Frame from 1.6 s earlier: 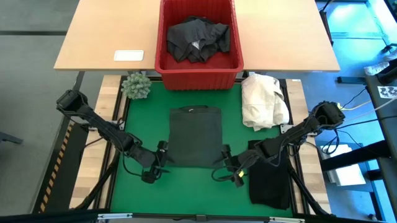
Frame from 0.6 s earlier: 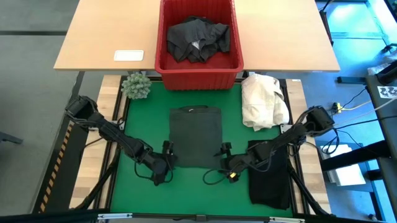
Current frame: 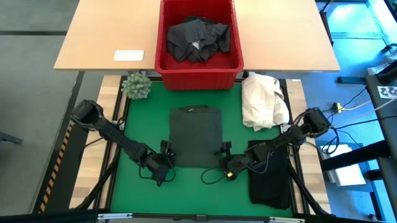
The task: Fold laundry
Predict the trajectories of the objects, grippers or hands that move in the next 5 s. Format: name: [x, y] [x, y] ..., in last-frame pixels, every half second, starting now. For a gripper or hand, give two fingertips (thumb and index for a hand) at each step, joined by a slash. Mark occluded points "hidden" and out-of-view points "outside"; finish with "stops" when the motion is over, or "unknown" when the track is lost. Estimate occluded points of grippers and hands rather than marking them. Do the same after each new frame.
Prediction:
dark green shirt: [195, 137] [195, 149] [194, 161] [193, 165] [192, 155] [189, 140] [188, 130] stops
left gripper: [173, 165]/[176, 155] [174, 174]/[176, 168] [174, 184]/[175, 180] [172, 184]/[173, 182] [170, 165]/[171, 162] [167, 144]/[168, 142] [166, 136]/[167, 133] [167, 133]/[168, 128] [169, 131]/[169, 123] [172, 132]/[171, 123] [169, 134]/[172, 125]
right gripper: [216, 165]/[213, 154] [217, 174]/[215, 167] [218, 184]/[218, 180] [218, 182]/[218, 179] [215, 158]/[215, 155] [211, 131]/[211, 128] [208, 119]/[207, 116] [204, 120]/[203, 117] [201, 121]/[200, 117] [199, 122]/[198, 115] [200, 121]/[200, 112]

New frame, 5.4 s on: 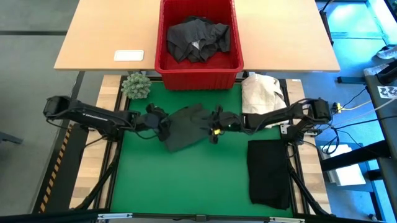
dark green shirt: [186, 128] [186, 128] [185, 133] [192, 155] [192, 155] [192, 155] [192, 155] [192, 156] [190, 155] [190, 155] [198, 161]
left gripper: [167, 132]/[171, 123] [170, 128]/[172, 123] [176, 129]/[177, 127] [177, 152]/[179, 147] [178, 147]/[182, 138] [179, 149]/[186, 140] [181, 151]/[189, 143] [183, 150]/[190, 142] [182, 152]/[190, 146] [182, 152]/[190, 146] [190, 155]/[196, 145]
right gripper: [200, 128]/[200, 118] [197, 131]/[198, 122] [199, 132]/[199, 129] [209, 155]/[209, 151] [212, 165]/[211, 154] [212, 166]/[209, 153] [212, 167]/[208, 153] [212, 165]/[208, 151] [208, 160]/[205, 149] [208, 156]/[205, 153] [210, 155]/[208, 153]

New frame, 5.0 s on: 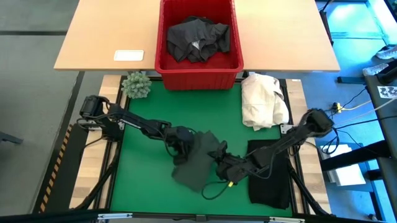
dark green shirt: [198, 161] [220, 165] [251, 172] [256, 175] [256, 175] [258, 175] [260, 176] [263, 177] stops
left gripper: [190, 155]/[196, 145] [200, 156]/[202, 148] [198, 155]/[199, 147] [197, 157]/[198, 149] [195, 159]/[197, 152] [195, 160]/[196, 152] [194, 162]/[195, 154] [193, 164]/[194, 156] [193, 164]/[194, 156] [193, 162]/[194, 155] [193, 156]/[194, 149]
right gripper: [210, 155]/[208, 153] [230, 157]/[228, 155] [258, 162]/[257, 160] [266, 170]/[266, 165] [263, 177]/[266, 168] [253, 188]/[252, 179] [246, 189]/[246, 180] [238, 191]/[239, 181] [236, 188]/[237, 178] [235, 184]/[235, 173] [233, 176]/[233, 165]

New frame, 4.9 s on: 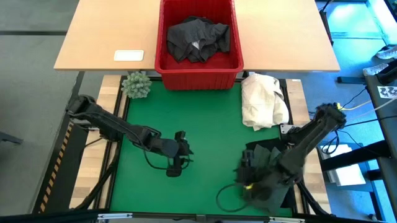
red plastic bin: [199, 42] [199, 42] [199, 42] [199, 42] [199, 42] [199, 42] [199, 42] [199, 42] [205, 52] [213, 64] [212, 68]
gray shirt: [198, 40] [198, 40] [198, 40] [198, 40] [198, 40] [198, 40] [198, 40] [198, 40] [205, 49] [213, 60] [212, 65]
crumpled black garment: [198, 35] [198, 35] [198, 35] [198, 35] [198, 35] [198, 35] [199, 34] [199, 35] [206, 42] [216, 53] [215, 58]
folded white garment: [264, 102] [264, 102] [264, 102] [264, 102] [264, 102] [264, 102] [264, 102] [264, 102] [264, 102] [267, 107] [269, 110]
left gripper: [193, 161]/[194, 154] [194, 136]/[194, 128] [196, 110]/[195, 103] [188, 90]/[188, 82] [180, 82]/[182, 74] [174, 76]/[177, 67] [172, 74]/[174, 68] [173, 74]/[174, 71] [180, 88]/[181, 85] [186, 104]/[187, 101] [186, 109]/[187, 106]
right gripper: [234, 181]/[233, 170] [231, 155]/[231, 145] [229, 128]/[229, 120] [226, 110]/[227, 102] [225, 100]/[226, 92] [223, 90]/[224, 83] [220, 90]/[222, 83] [220, 90]/[222, 83] [218, 84]/[221, 75] [212, 75]/[217, 64] [217, 56]/[220, 46]
hand on the right: outside outside outside outside outside outside outside outside outside [244, 222]/[248, 216] [233, 213]/[241, 205]

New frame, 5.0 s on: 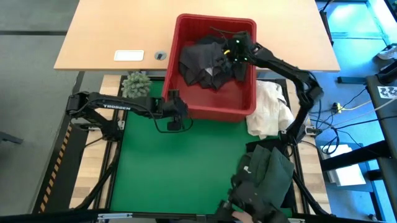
red plastic bin: [212, 68] [212, 71] [212, 71] [212, 69] [213, 63] [207, 50] [185, 38] [187, 45] [190, 48] stops
gray shirt: [212, 65] [212, 68] [212, 67] [210, 70] [219, 86] [221, 102] [224, 186] [204, 147] [205, 140] [209, 150] [205, 150]
crumpled black garment: [215, 58] [215, 61] [215, 61] [215, 59] [216, 53] [207, 42] [179, 33] [183, 38] [187, 42] stops
left gripper: [186, 109]/[187, 106] [186, 113]/[187, 110] [186, 113]/[187, 110] [186, 111]/[187, 108] [188, 102]/[189, 98] [187, 85]/[187, 82] [179, 72]/[179, 69] [176, 83]/[177, 80] [174, 87]/[174, 81] [178, 89]/[178, 77] [183, 102]/[182, 86]
right gripper: [217, 56]/[220, 46] [210, 61]/[212, 50] [209, 57]/[209, 52] [215, 51]/[216, 48] [231, 72]/[232, 69] [238, 117]/[238, 114] [223, 151]/[221, 148] [212, 131]/[211, 129] [210, 123]/[210, 120] [210, 125]/[209, 123] [205, 124]/[204, 121]
hand on the right: [233, 213]/[241, 205] [225, 206]/[234, 198] [226, 210]/[235, 204] outside outside outside outside outside outside outside outside

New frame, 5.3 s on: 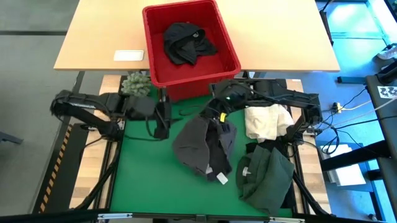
gray shirt: [205, 147] [205, 139] [205, 139] [205, 139] [205, 139] [206, 138] [206, 139] [203, 143] [200, 144] stops
left gripper: [184, 118]/[181, 103] [184, 144]/[182, 128] [189, 147]/[186, 132] [194, 149]/[190, 136] [198, 151]/[193, 140] [195, 145]/[193, 142] [187, 138]/[185, 135] [173, 143]/[172, 141] [169, 141]/[168, 139] stops
right gripper: [202, 118]/[201, 116] [197, 108]/[195, 105] [197, 109]/[195, 106] [197, 110]/[195, 107] [197, 110]/[196, 108] [199, 111]/[198, 107] [209, 114]/[206, 105] [217, 125]/[215, 115] [216, 139]/[214, 128] [217, 150]/[215, 140] [218, 152]/[216, 142]

